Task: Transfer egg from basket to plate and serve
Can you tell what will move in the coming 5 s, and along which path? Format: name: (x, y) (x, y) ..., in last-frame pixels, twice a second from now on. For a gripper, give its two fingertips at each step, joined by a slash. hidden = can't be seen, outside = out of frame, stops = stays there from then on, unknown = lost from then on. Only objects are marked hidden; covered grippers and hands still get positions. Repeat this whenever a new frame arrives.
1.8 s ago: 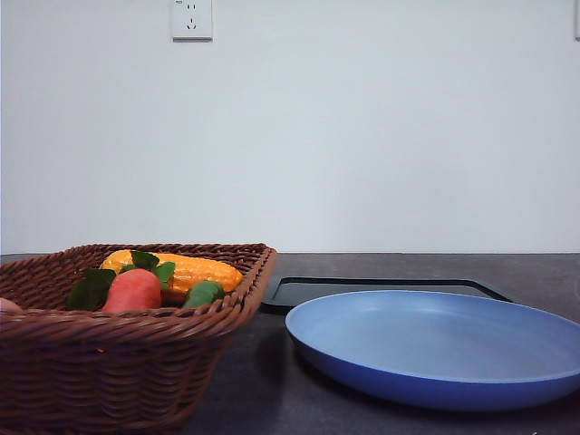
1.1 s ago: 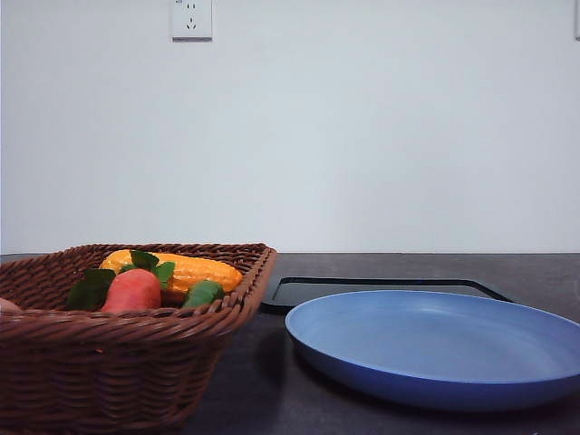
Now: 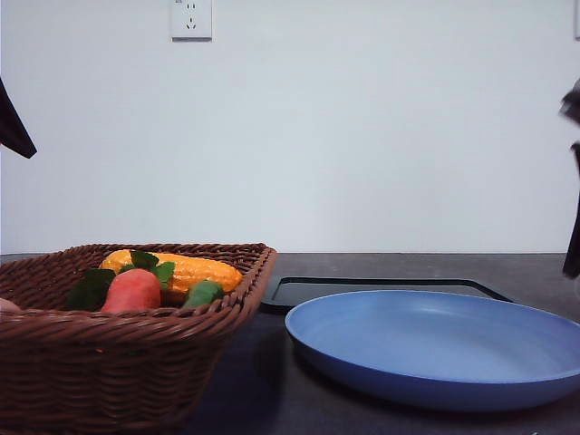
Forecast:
brown egg: (0, 319) (0, 319) (0, 319) (0, 319) (0, 319) (0, 319) (0, 319) hidden (163, 124) (309, 64) (355, 164)
blue plate: (443, 349) (436, 349) (443, 322) (476, 261) (497, 225) (497, 225) (497, 225) (489, 221) (451, 212) (403, 210) (396, 206)
robot's left gripper: (2, 181)/(33, 157) (2, 181)/(33, 157) (20, 174)/(56, 137) (11, 196)/(58, 156) outside/(45, 217) outside/(20, 332) outside/(26, 374) (4, 361)/(26, 364) (195, 120)/(212, 114) (337, 93)/(357, 82) (367, 202)/(389, 198)
robot's right gripper: (560, 270)/outside (525, 329)/(536, 335) (529, 312)/(529, 312) outside outside outside outside outside (547, 189)/(547, 189) (500, 196)/(500, 196) (503, 199)/(503, 199)

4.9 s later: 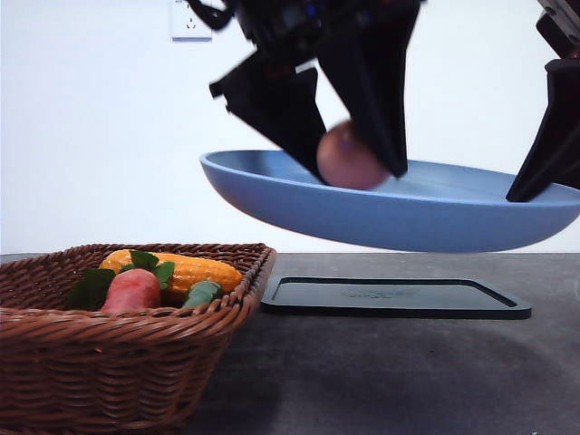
brown egg: (353, 157) (363, 182) (428, 213) (469, 243) (405, 258) (384, 272) (395, 276) (396, 276) stops
blue plate: (395, 201) (399, 219) (416, 240) (425, 258) (398, 263) (385, 277) (390, 280) stops
robot's left gripper: (366, 193)/(388, 188) (352, 210)/(412, 200) (300, 56)/(353, 18) outside outside outside outside outside (58, 66)/(58, 66) (39, 123)/(39, 123) (27, 106)/(27, 106)
robot's right gripper: (500, 196)/(500, 196) (509, 204)/(509, 204) (521, 212)/(521, 212) (521, 237)/(521, 237) (468, 258)/(468, 258) (454, 276)/(454, 276) (455, 276)/(469, 285) (494, 167)/(494, 167) (457, 72)/(457, 72) (471, 103)/(471, 103) (476, 130)/(476, 130)

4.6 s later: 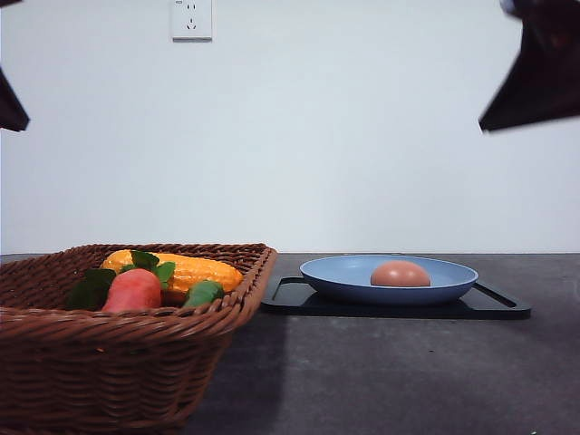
robot's left gripper: (30, 124)/(30, 124) (27, 106)/(27, 106) outside outside outside stops
robot's right gripper: (476, 121)/(476, 121) (476, 130)/(476, 130) (476, 130)/(476, 130) (476, 129)/(476, 129) (476, 128)/(476, 128) (476, 128)/(476, 128) (558, 52)/(558, 52) outside outside stops

